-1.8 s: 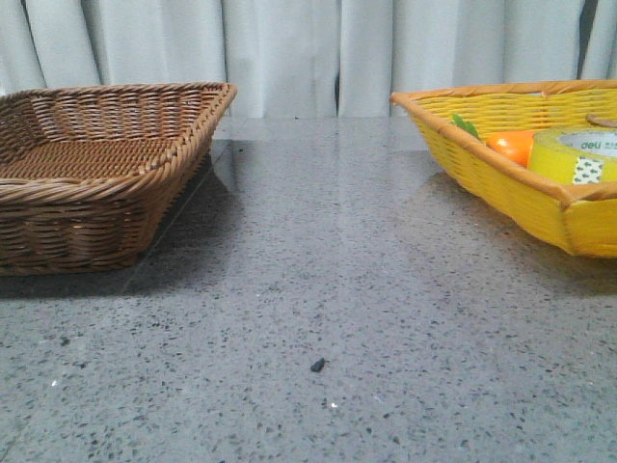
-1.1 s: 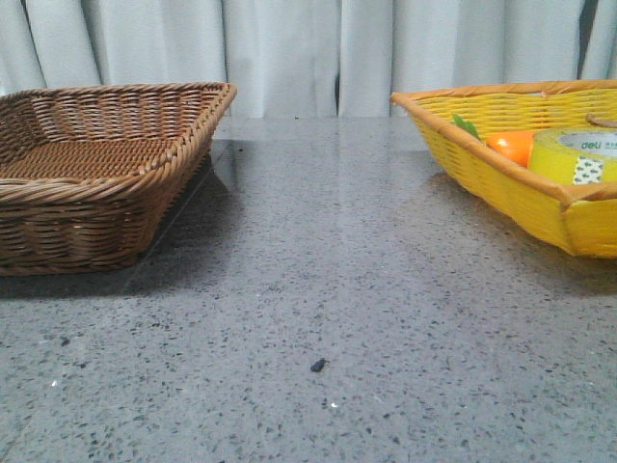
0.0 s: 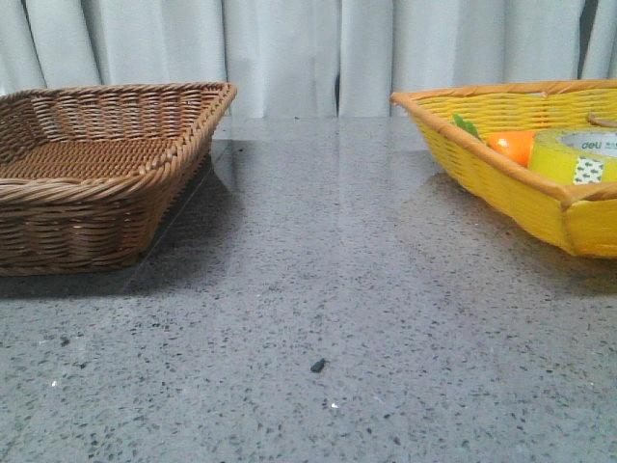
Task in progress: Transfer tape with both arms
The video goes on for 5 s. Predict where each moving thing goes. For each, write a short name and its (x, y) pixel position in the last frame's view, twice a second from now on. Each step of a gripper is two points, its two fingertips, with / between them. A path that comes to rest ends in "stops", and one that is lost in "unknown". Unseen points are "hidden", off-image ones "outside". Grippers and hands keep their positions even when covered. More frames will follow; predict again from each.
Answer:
yellow tape roll: (610, 181) (610, 181) (610, 181) (610, 181) (610, 181) (610, 181) (612, 184) (567, 84) (413, 93) (328, 186) (319, 230)
robot's right gripper: outside outside outside outside outside (599, 98)/outside (594, 155)/(613, 156) (584, 81)/(600, 82) (373, 15)/(389, 18) (305, 184)/(321, 182) (297, 141)/(330, 139)

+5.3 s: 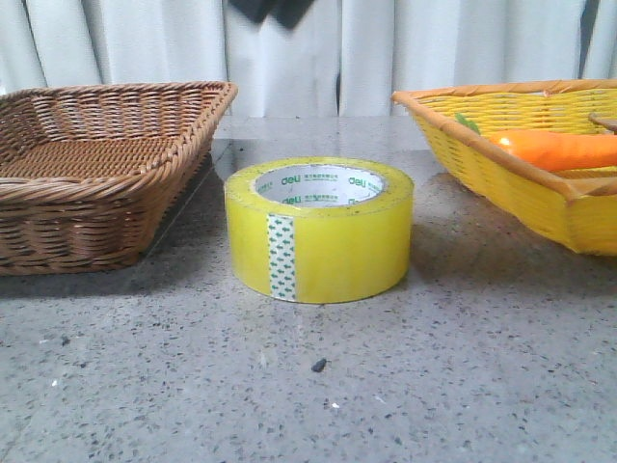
yellow tape roll: (319, 230) (319, 230) (318, 230) (316, 231) (317, 176) (269, 108) (67, 37) (52, 161) (62, 170) stops
robot's left gripper: outside outside (320, 96)/(378, 102) (373, 212)/(429, 234) (395, 241)/(417, 250) (372, 52)/(393, 54) (111, 73)/(128, 76) (133, 173)/(150, 177) (117, 115)/(153, 119) outside outside

